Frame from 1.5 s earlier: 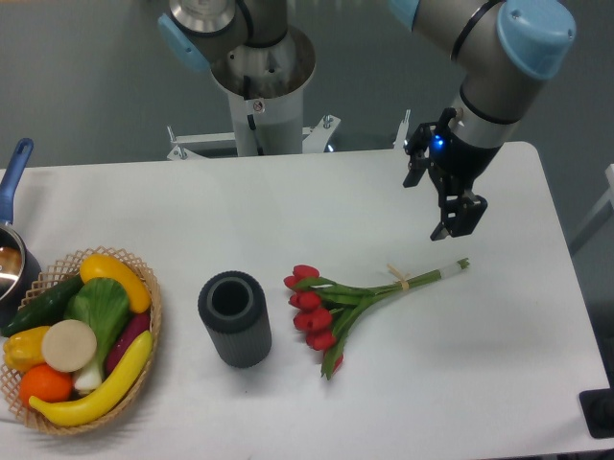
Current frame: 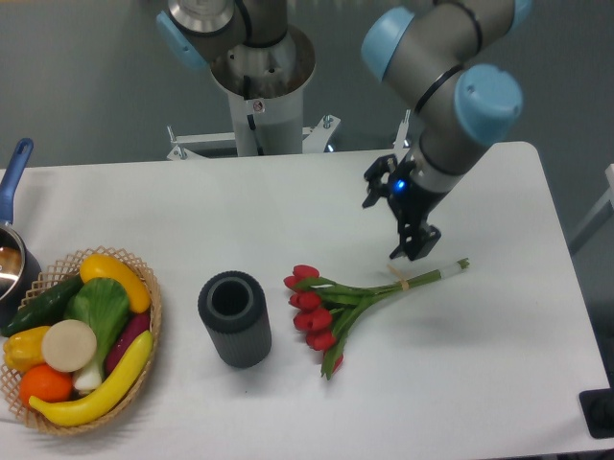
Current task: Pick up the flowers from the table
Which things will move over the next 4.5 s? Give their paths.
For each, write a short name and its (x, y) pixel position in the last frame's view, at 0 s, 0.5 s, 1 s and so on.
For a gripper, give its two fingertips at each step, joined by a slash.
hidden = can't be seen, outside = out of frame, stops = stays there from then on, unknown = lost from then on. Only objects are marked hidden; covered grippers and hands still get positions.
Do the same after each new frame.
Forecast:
bouquet of red tulips: (351, 302) (351, 302) (351, 302) (351, 302) (351, 302) (353, 305) (356, 307) (371, 313) (369, 318) (347, 307)
gripper: (393, 249)/(368, 203) (375, 294)/(346, 250) (376, 310)/(348, 268) (368, 315)/(339, 275) (367, 321)/(337, 282) (362, 321)/(339, 290) (357, 313)/(345, 297) (381, 314)/(369, 300) (386, 318)/(370, 304) (360, 311)/(340, 295)

